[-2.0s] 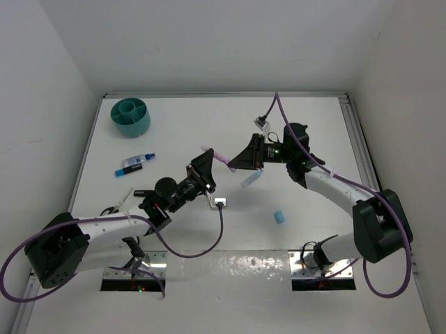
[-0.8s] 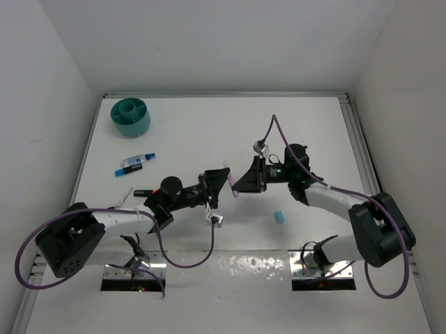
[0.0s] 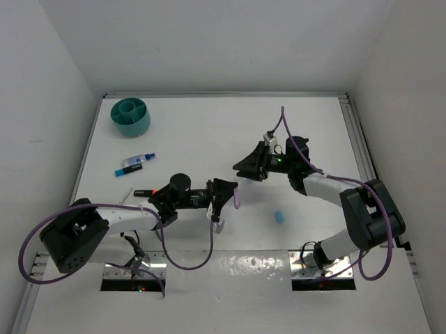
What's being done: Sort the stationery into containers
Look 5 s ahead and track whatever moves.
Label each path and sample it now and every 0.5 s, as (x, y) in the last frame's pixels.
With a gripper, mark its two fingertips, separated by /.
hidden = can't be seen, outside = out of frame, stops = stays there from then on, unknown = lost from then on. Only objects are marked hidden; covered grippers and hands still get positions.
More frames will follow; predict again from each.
purple highlighter: (237, 196) (240, 186) (241, 162) (241, 162) (240, 163) (240, 161) (241, 155) (240, 148) (239, 145) (239, 150) (240, 151)
robot's left gripper: (237, 186)/(237, 189) (240, 178)/(240, 182) (242, 163)/(242, 168) (239, 167)/(239, 171) (239, 167)/(239, 171) (240, 165)/(240, 169) (239, 155)/(239, 159) (239, 151)/(239, 154) (237, 146)/(237, 150) (239, 155)/(238, 159) (240, 156)/(239, 160)
robot's right gripper: (233, 167)/(236, 173) (259, 139)/(267, 141) (265, 141)/(275, 129) (247, 156)/(252, 137) (236, 159)/(239, 145) (234, 156)/(235, 151) (236, 149)/(237, 144) (236, 144)/(238, 140) (233, 165)/(239, 151) (240, 157)/(246, 140) (236, 156)/(238, 144)

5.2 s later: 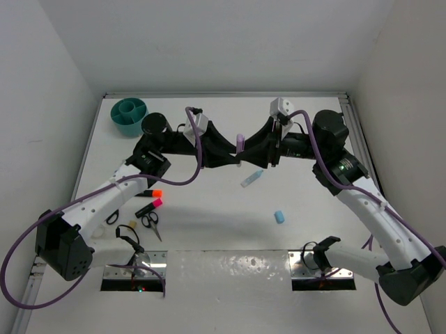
purple highlighter: (240, 150) (239, 148) (238, 144) (238, 143) (238, 145) (237, 152) (236, 151) (236, 149) (234, 150) (228, 145) (224, 145)
robot's left gripper: (240, 155)/(240, 159) (240, 154)/(240, 158) (242, 150)/(240, 163) (242, 151)/(242, 156) (240, 153)/(240, 158) (239, 160)/(239, 165) (239, 160)/(239, 165) (238, 157)/(238, 161) (237, 156)/(236, 160) (225, 148)/(225, 152) (231, 156)/(230, 160)
robot's right gripper: (235, 153)/(236, 146) (234, 150)/(235, 147) (234, 147)/(234, 144) (233, 147)/(234, 144) (238, 159)/(243, 139) (237, 152)/(239, 130) (231, 142)/(231, 137) (232, 141)/(233, 136) (229, 139)/(230, 134) (230, 136)/(232, 132) (216, 144)/(217, 139)

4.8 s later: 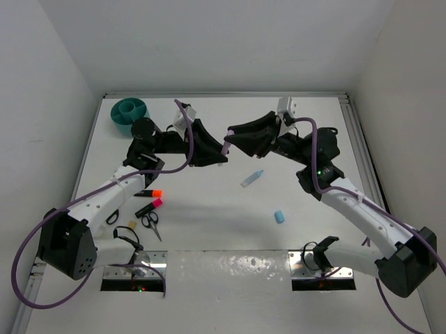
purple highlighter: (226, 147) (221, 143) (200, 122) hidden hidden hidden hidden hidden hidden hidden (121, 120)
robot's left gripper: (228, 151)/(228, 155) (230, 157)/(230, 161) (213, 133)/(215, 137) (135, 96)/(139, 96) (120, 106)/(124, 106) (124, 108)/(127, 109) (126, 115)/(130, 115) (122, 115)/(133, 116) (116, 89)/(133, 94) (219, 154)/(225, 166) (242, 176)/(250, 190)
robot's right gripper: (224, 137)/(225, 133) (217, 144)/(218, 140) (225, 161)/(230, 145) (233, 146)/(239, 132) (229, 104)/(230, 101) (229, 109)/(235, 105) (231, 114)/(240, 110) (228, 118)/(237, 113) (235, 128)/(247, 122) (272, 168)/(288, 168) (288, 193)/(306, 198)

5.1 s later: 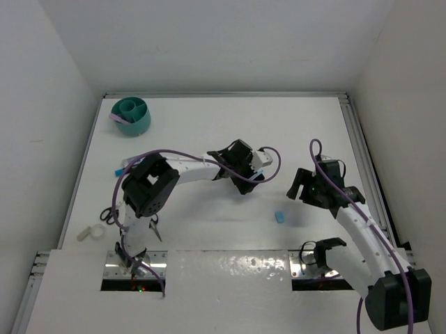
light blue highlighter: (252, 179) (255, 177) (249, 176) (236, 155) (225, 154) (222, 154) (221, 152) (221, 152) (219, 152) stops
robot's left gripper: (243, 174)/(251, 189) (245, 174)/(252, 182) (248, 178)/(249, 180) (227, 149)/(228, 153) (218, 156)/(220, 159) (216, 155)/(218, 158) (215, 153)/(217, 156) (214, 154)/(217, 157) (212, 153)/(214, 156) stops
robot's right gripper: (289, 193)/(306, 199) (289, 194)/(306, 199) (286, 206)/(299, 211) (292, 186)/(294, 201) (284, 205)/(285, 221) (276, 212)/(280, 225) (284, 212)/(286, 221) (291, 188)/(295, 195) (285, 199)/(291, 211) (279, 206)/(286, 217) (281, 214)/(282, 216)

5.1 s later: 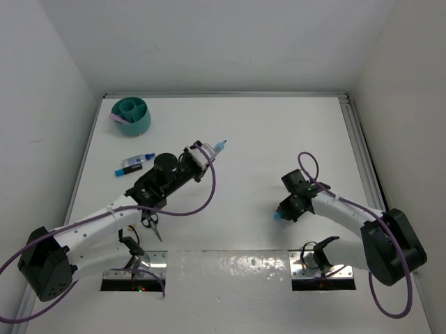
light blue highlighter: (215, 151) (221, 150) (227, 139) (227, 137) (226, 137) (225, 136) (225, 139) (227, 147) (228, 152) (227, 153) (223, 145)
light blue cap: (279, 215) (269, 173) (244, 116) (236, 109) (230, 110) (225, 114) (224, 120) (226, 130) (228, 136) (230, 137) (223, 130)
robot's left gripper: (210, 152)/(212, 155) (223, 156)/(225, 159) (227, 141)/(228, 144) (224, 139)/(226, 142) (224, 138)/(225, 141) (223, 137)/(225, 140) (222, 139)/(224, 142) (225, 148)/(226, 152) (225, 154)/(226, 157) (226, 155)/(227, 158) (222, 146)/(223, 149)
robot's right gripper: (281, 214)/(282, 215) (265, 123)/(268, 123) (240, 99)/(241, 96) (232, 108)/(233, 104) (226, 110)/(226, 106) (223, 112)/(223, 108) (222, 118)/(222, 115) (224, 132)/(223, 129) (225, 139)/(224, 135) (230, 140)/(229, 137) (230, 151)/(227, 139)

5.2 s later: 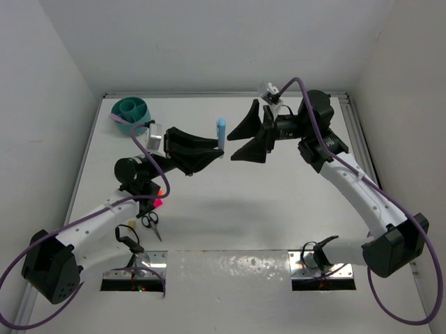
robot's right gripper: (230, 155)/(226, 138) (227, 152)/(228, 130) (218, 144)/(220, 124) (215, 138)/(215, 131) (212, 141)/(212, 136) (211, 142)/(211, 138) (211, 150)/(212, 135) (217, 148)/(220, 120) (208, 135)/(210, 111) (204, 132)/(204, 118) (205, 136)/(206, 130)

